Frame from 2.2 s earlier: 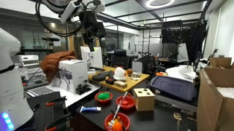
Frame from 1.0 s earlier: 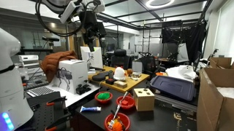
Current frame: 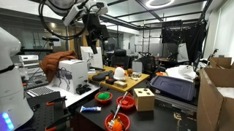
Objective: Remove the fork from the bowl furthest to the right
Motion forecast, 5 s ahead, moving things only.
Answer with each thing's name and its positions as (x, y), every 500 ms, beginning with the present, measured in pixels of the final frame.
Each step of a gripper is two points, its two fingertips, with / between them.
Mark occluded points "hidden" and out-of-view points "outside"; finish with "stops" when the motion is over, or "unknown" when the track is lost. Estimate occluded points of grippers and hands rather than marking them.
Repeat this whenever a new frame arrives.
red bowl: (117, 123) (117, 123) (117, 123) (117, 123) (117, 123) (117, 123) (117, 123) (117, 123) (118, 123) (123, 118) (124, 118)
gripper: (107, 50)/(96, 53) (123, 63)/(112, 63) (130, 75)/(120, 74) (127, 84)/(118, 81) (126, 91)/(116, 87) (129, 97)/(119, 93) (123, 102)/(114, 97) (121, 108)/(112, 102) (122, 114)/(113, 108) (120, 115)/(114, 112) (119, 114)/(118, 114)

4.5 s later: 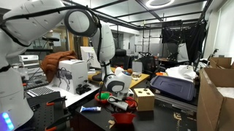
white toothbrush: hidden hidden hidden hidden (115, 105) (111, 101) (106, 97) (101, 96) (94, 98) (91, 100) (91, 99)
gripper: (120, 115)/(115, 112) (119, 114)/(118, 114) (121, 113)/(120, 113) (119, 110)/(118, 110) (116, 106)/(115, 105) (112, 102)/(112, 102) (109, 98)/(108, 97) (102, 96)/(101, 96) (96, 98)/(96, 98) (91, 101)/(90, 101) (92, 100)/(91, 100)

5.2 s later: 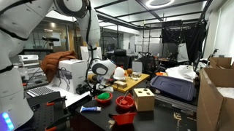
white toothbrush: (91, 99) (91, 98) (91, 100) (92, 103) (94, 104) (95, 106) stops
blue and white toothpaste tube: (90, 109) (90, 109) (90, 109) (90, 110) (90, 111) (90, 113) stops
gripper: (93, 98)/(92, 98) (92, 97)/(91, 97) (96, 99)/(95, 99) (98, 104)/(97, 104) (98, 106)/(98, 106) (100, 107)/(95, 110) (111, 105)/(102, 108) (128, 95)/(117, 97) (137, 89)/(125, 90) (137, 86)/(124, 86) (128, 83)/(116, 83)

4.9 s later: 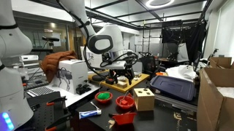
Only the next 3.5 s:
gripper: (130, 84)/(118, 83) (125, 81)/(113, 80) (122, 76)/(111, 75) (115, 75)/(106, 73) (115, 73)/(108, 71) (117, 65)/(111, 64) (118, 57)/(113, 57) (120, 53)/(114, 54)

